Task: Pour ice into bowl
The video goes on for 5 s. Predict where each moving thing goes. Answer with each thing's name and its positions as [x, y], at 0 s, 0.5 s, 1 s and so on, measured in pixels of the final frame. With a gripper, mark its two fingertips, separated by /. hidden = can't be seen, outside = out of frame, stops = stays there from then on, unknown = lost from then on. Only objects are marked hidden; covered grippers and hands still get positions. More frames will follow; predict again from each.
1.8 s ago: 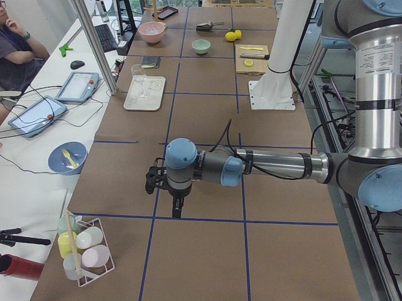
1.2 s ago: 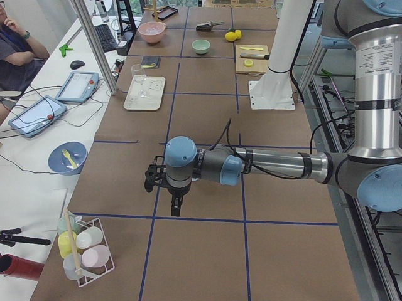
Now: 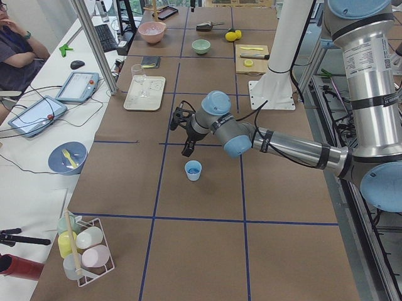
green bowl: [201, 46] [201, 46] [201, 46] [202, 46] [203, 46] [204, 52] [203, 70] [202, 88] [200, 95] [199, 103] [198, 108]
robot's left gripper: [188, 154]/[193, 136] [197, 162]/[200, 145] [198, 166]/[201, 149] [199, 168]/[202, 151] [201, 170]/[204, 153] [210, 166]/[210, 150] [210, 166]/[210, 150] [206, 173]/[206, 157] [201, 172]/[201, 157] [200, 174]/[199, 159] [198, 175]/[198, 160]
robot's right gripper: [192, 14]/[193, 11] [197, 29]/[198, 26] [202, 42]/[203, 37] [204, 45]/[204, 41] [205, 44]/[205, 44] [202, 46]/[202, 46] [203, 67]/[203, 66] [204, 84]/[205, 84] [201, 98]/[201, 98] [200, 103]/[200, 102] [197, 103]/[200, 96]

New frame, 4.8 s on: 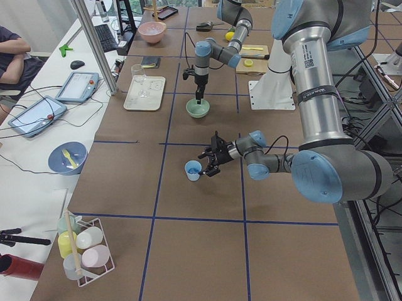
light blue cup: [193, 171] [193, 171] [193, 171] [193, 171] [193, 171] [189, 168] [184, 164] [181, 152] [180, 136] [182, 124] [186, 116]
robot's left gripper: [199, 173]/[199, 159] [198, 178]/[197, 163] [196, 178]/[195, 164] [196, 179]/[195, 165] [194, 181]/[193, 167] [192, 181]/[192, 168] [184, 176]/[184, 166] [174, 158]/[176, 149] [175, 140]/[179, 132] [174, 129]/[179, 123] [175, 117]/[179, 114]
robot's right gripper: [199, 104]/[201, 99] [194, 101]/[198, 94] [192, 94]/[195, 86] [192, 86]/[195, 78] [194, 82]/[197, 74] [195, 78]/[197, 71] [195, 77]/[198, 69] [197, 73]/[199, 66] [201, 68]/[202, 61] stops

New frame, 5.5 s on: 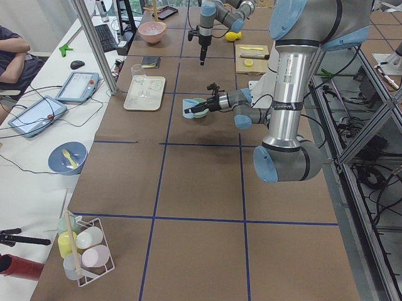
light blue cup: [190, 108] [190, 106] [190, 104] [190, 104] [190, 105] [190, 105] [190, 104] [190, 102] [191, 100] [192, 101] [192, 115]
robot's left gripper: [184, 112]/[187, 110] [187, 106]/[190, 107] [186, 103]/[189, 108] [185, 101]/[188, 110] [185, 100]/[187, 111] [185, 100]/[187, 111] [185, 98]/[186, 110] [185, 98]/[186, 110] [185, 92]/[186, 104] [186, 93]/[189, 105] [183, 103]/[189, 111]

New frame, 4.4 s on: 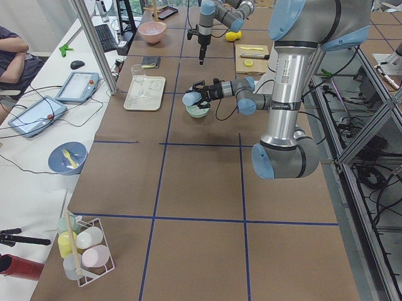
light blue cup: [192, 98] [192, 112] [193, 126] [192, 139] [190, 148] [188, 156] [188, 162] [189, 164] [190, 166] stops
robot's left gripper: [186, 93]/[189, 104] [183, 99]/[189, 109] [185, 119]/[192, 122] [185, 144]/[192, 140] [186, 154]/[190, 145] [184, 166]/[186, 155] [181, 171]/[183, 160] [184, 174]/[187, 163] [186, 173]/[188, 162] [188, 174]/[191, 159] [192, 171]/[197, 157]

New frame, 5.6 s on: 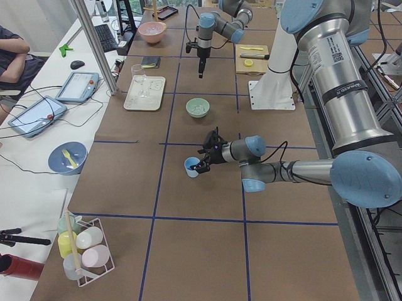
green bowl: [198, 108] [198, 108] [198, 108] [198, 106] [197, 97] [197, 85] [198, 68] [199, 50] [200, 43] stops
robot's left gripper: [191, 167]/[198, 153] [184, 165]/[193, 151] [177, 166]/[186, 152] [173, 166]/[182, 153] [154, 163]/[165, 151] [147, 170]/[160, 155] [150, 178]/[162, 161] [151, 180]/[163, 162] [152, 182]/[163, 165] stops
robot's right gripper: [201, 77]/[202, 70] [196, 95]/[198, 87] [196, 103]/[198, 95] [199, 104]/[200, 101] [200, 100]/[200, 100] [198, 78]/[198, 78] [198, 53]/[198, 53] [199, 44]/[200, 44] [200, 39]/[200, 38] [201, 38]/[201, 38] [200, 32]/[201, 27]

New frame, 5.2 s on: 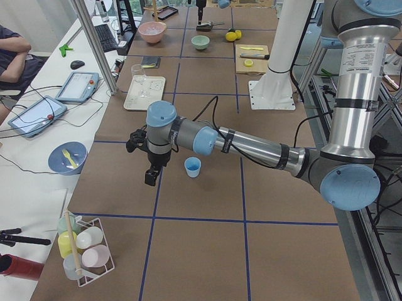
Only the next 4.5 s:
robot's left gripper: [153, 184]/[164, 167] [151, 196]/[161, 176] [155, 205]/[164, 184] [166, 215]/[173, 193] stops
robot's right gripper: [199, 25]/[199, 19] [200, 8]/[198, 2] [204, 3]/outside [204, 2]/outside [204, 2]/outside [204, 2]/outside [203, 1]/outside [201, 1]/outside stops

